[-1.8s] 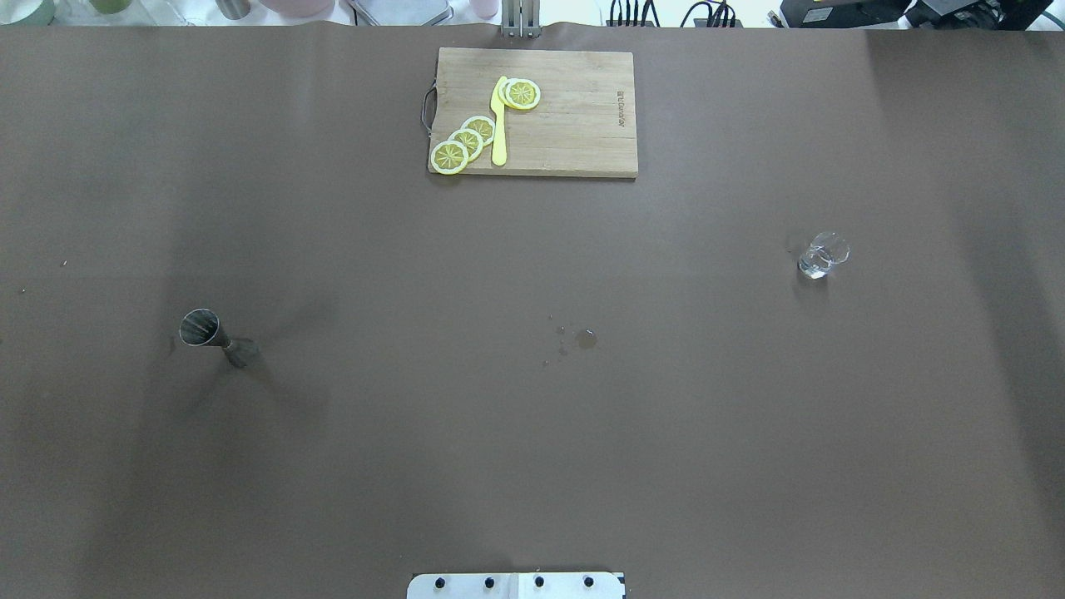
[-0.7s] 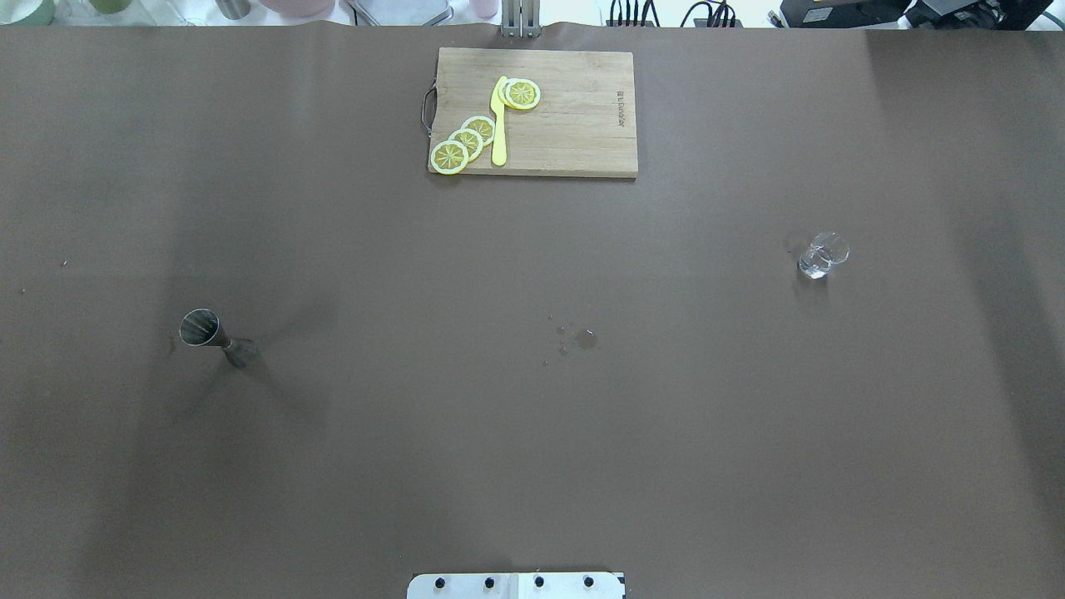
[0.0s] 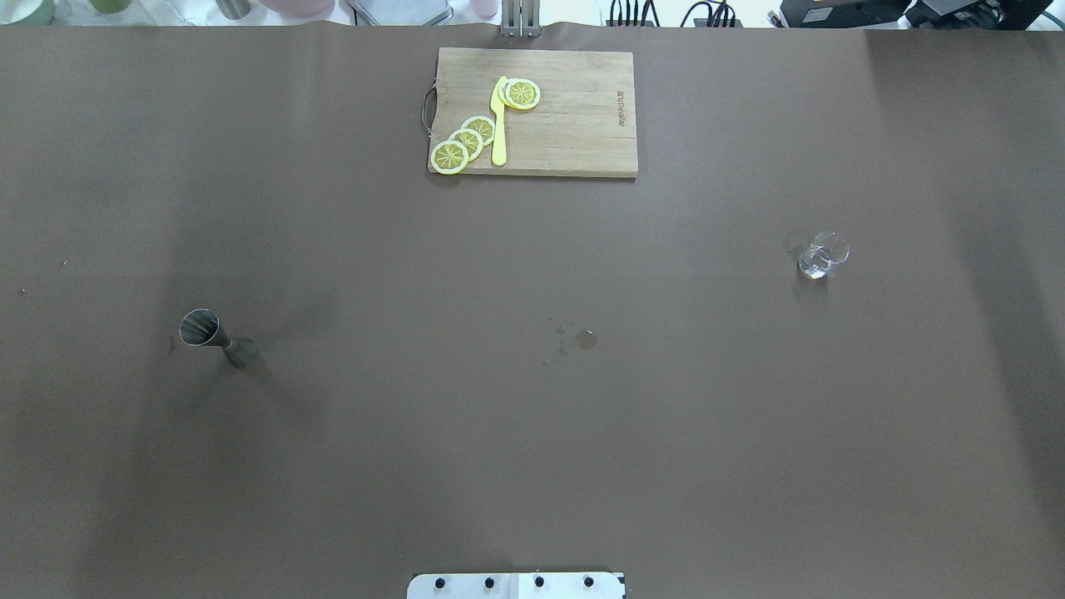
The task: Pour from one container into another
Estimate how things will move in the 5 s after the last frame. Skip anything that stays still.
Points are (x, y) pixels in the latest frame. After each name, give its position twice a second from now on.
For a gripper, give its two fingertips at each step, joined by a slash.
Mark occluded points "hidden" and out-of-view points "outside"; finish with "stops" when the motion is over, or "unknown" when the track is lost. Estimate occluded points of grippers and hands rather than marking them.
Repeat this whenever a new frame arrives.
robot's left gripper: outside outside outside outside outside outside outside outside outside outside/(66, 281) (57, 338)/(147, 305)

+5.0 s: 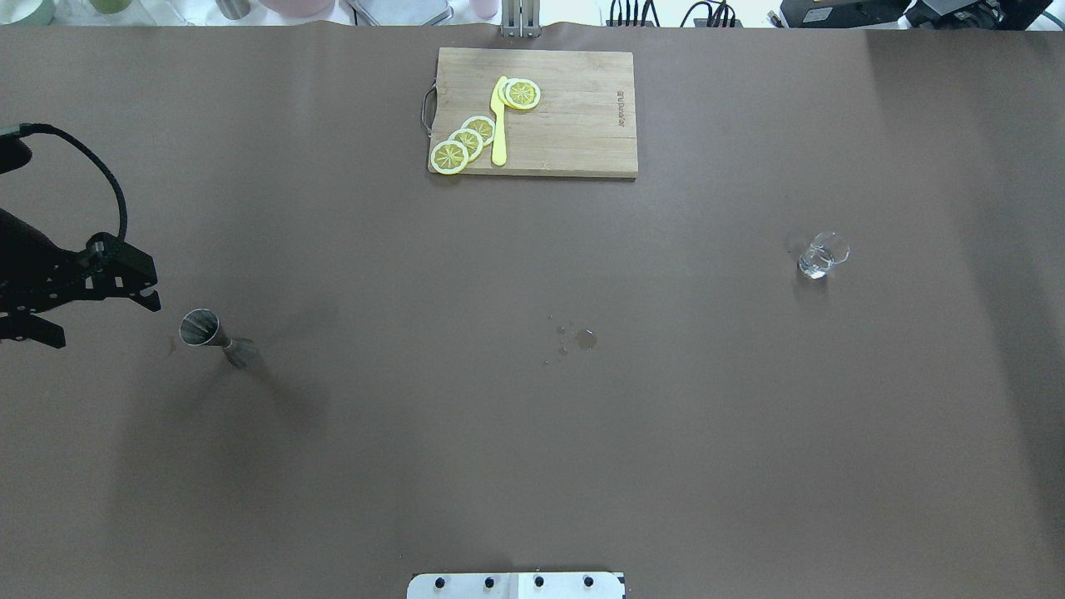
robot's left gripper: (52, 335)/(142, 302) (59, 384)/(144, 351) (17, 416)/(95, 379) (43, 445)/(122, 410) (80, 482)/(158, 451) (140, 471)/(211, 434) (203, 444)/(272, 423) (207, 447)/(279, 443) (168, 421)/(242, 422) (167, 399)/(240, 400) (166, 383)/(238, 384)
robot's right gripper: outside outside outside outside outside outside (986, 313)/(1017, 273) (946, 298)/(969, 252) (931, 296)/(945, 245) (927, 297)/(942, 247) (919, 291)/(928, 238)

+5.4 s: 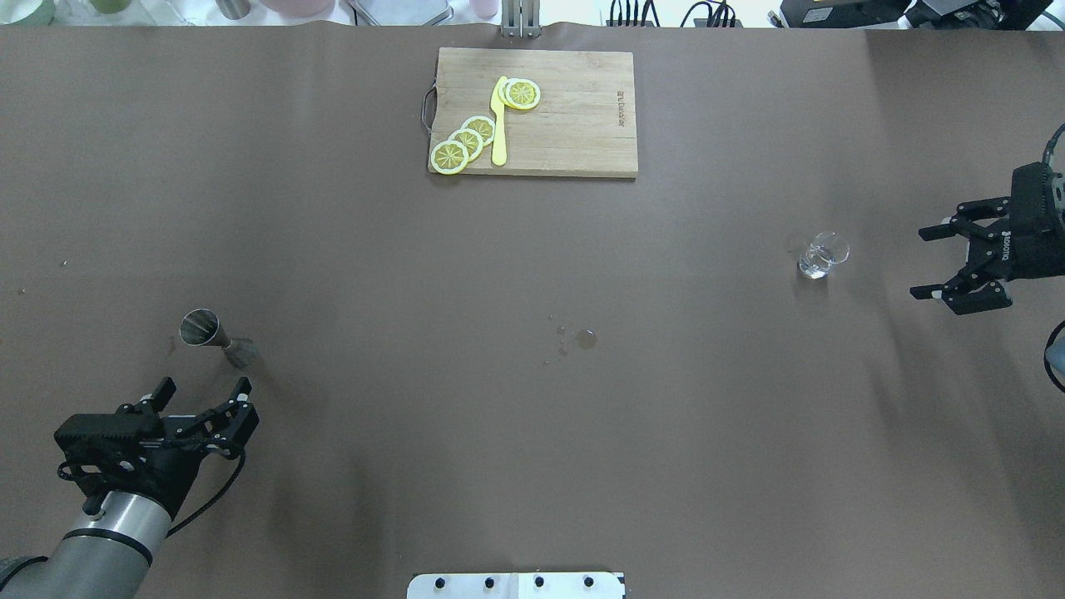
robot's left gripper: (173, 381)/(244, 381) (180, 383)/(250, 383) (179, 383)/(249, 383) (182, 380)/(251, 379) (175, 368)/(243, 366) (186, 355)/(253, 351) (190, 352)/(257, 348) (181, 340)/(248, 336) (197, 334)/(263, 330) (200, 331)/(262, 327) (191, 323)/(249, 317)
robot's right gripper: (911, 288)/(919, 234) (903, 280)/(910, 225) (907, 288)/(906, 227) (898, 277)/(897, 219) (875, 277)/(875, 221) (856, 286)/(856, 232) (842, 280)/(843, 227) (829, 270)/(833, 218) (822, 271)/(826, 219) (817, 273)/(820, 224) (814, 274)/(817, 228)

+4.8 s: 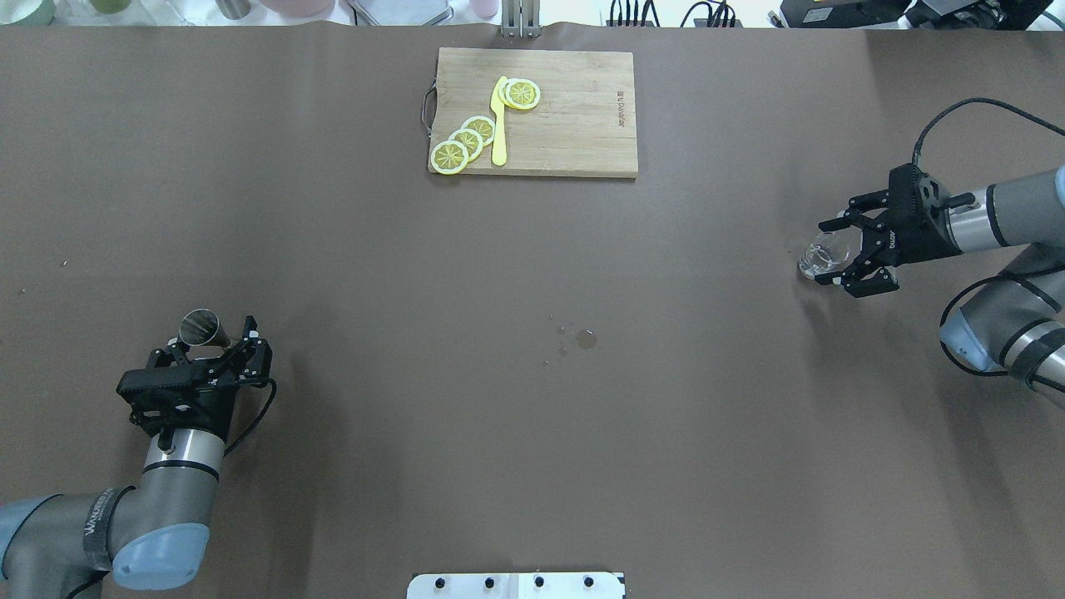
robot's left gripper: (194, 325)/(253, 320) (194, 324)/(252, 319) (207, 328)/(262, 324) (205, 321)/(257, 317) (206, 326)/(259, 321) (207, 334)/(261, 330) (200, 334)/(253, 331) (198, 330)/(247, 327) (213, 326)/(236, 324) (217, 322)/(233, 322) (227, 323)/(243, 323)

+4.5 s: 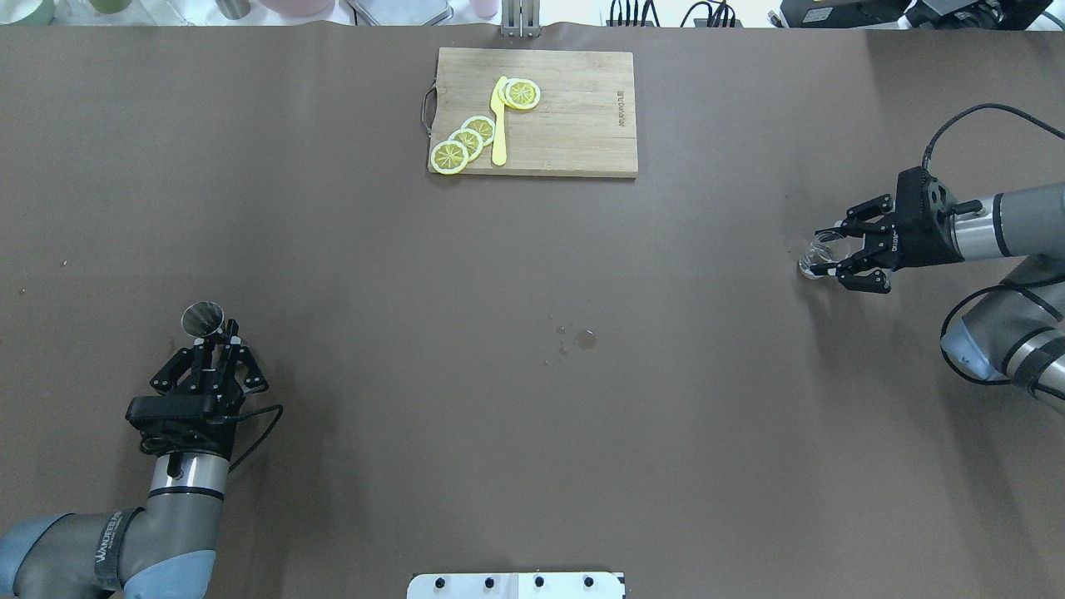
steel jigger: (216, 331) (237, 333) (257, 334) (280, 330) (304, 326) (327, 321) (387, 272) (448, 243) (505, 231) (552, 222) (556, 224)
small clear glass cup: (822, 256) (819, 251) (816, 246) (801, 230) (783, 211) (765, 192) (742, 170) (732, 162) (728, 164) (723, 166) (708, 174)
robot's left gripper: (218, 322)/(233, 322) (230, 324)/(246, 325) (263, 335)/(278, 337) (276, 326)/(292, 329) (290, 322)/(305, 327) (318, 322)/(333, 329) (378, 275)/(392, 284) (464, 219)/(476, 229) (514, 219)/(524, 230) (556, 224)/(566, 236) (566, 225)/(576, 237)
robot's right gripper: (811, 266)/(815, 233) (809, 263)/(813, 235) (804, 258)/(808, 229) (788, 246)/(792, 217) (770, 228)/(773, 198) (752, 206)/(754, 175) (728, 183)/(732, 152) (700, 182)/(706, 148) (708, 187)/(711, 148) (724, 189)/(721, 148) (710, 191)/(705, 150)

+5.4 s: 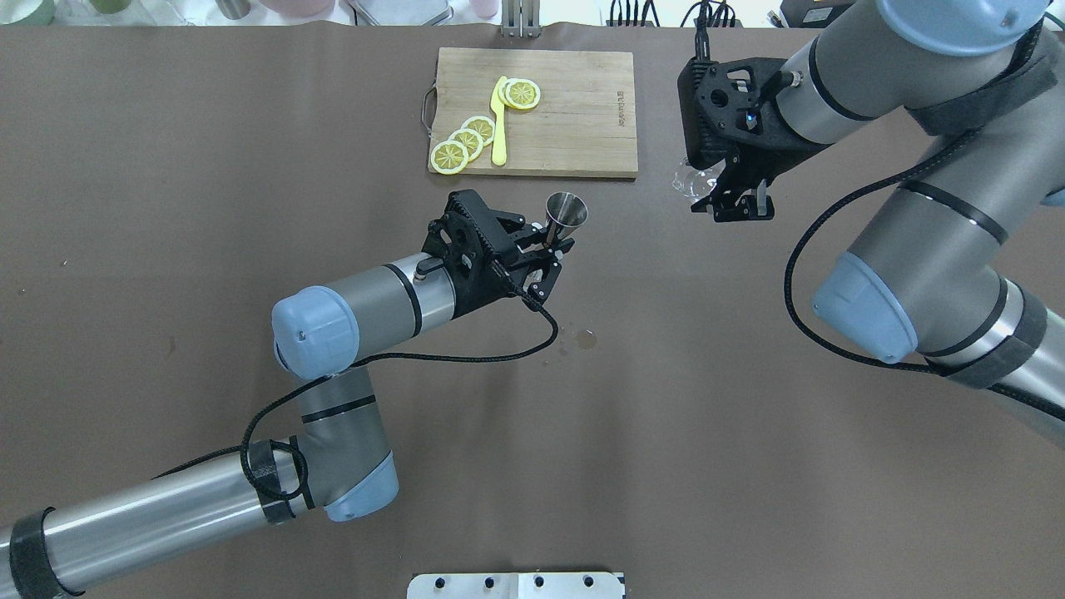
steel jigger: (559, 226) (563, 234) (571, 247) (572, 250) (565, 240) (557, 230) stops
small clear glass cup: (697, 180) (677, 187) (658, 178) (638, 173) (627, 181) (620, 192) (612, 195) (604, 198) (594, 200) (593, 195) (594, 190)
robot's left gripper: (566, 228)/(575, 240) (568, 231)/(578, 244) (580, 252)/(589, 265) (580, 254)/(589, 267) (573, 244)/(582, 257) (566, 233)/(575, 246) stops
robot's right gripper: (698, 206)/(691, 164) (683, 222)/(673, 181) (667, 209)/(655, 167) (638, 202)/(627, 161) (637, 216)/(623, 175) (635, 222)/(621, 182) (630, 228)/(617, 188) (615, 229)/(601, 189) (608, 229)/(594, 188) (608, 223)/(594, 182) (610, 219)/(596, 178)

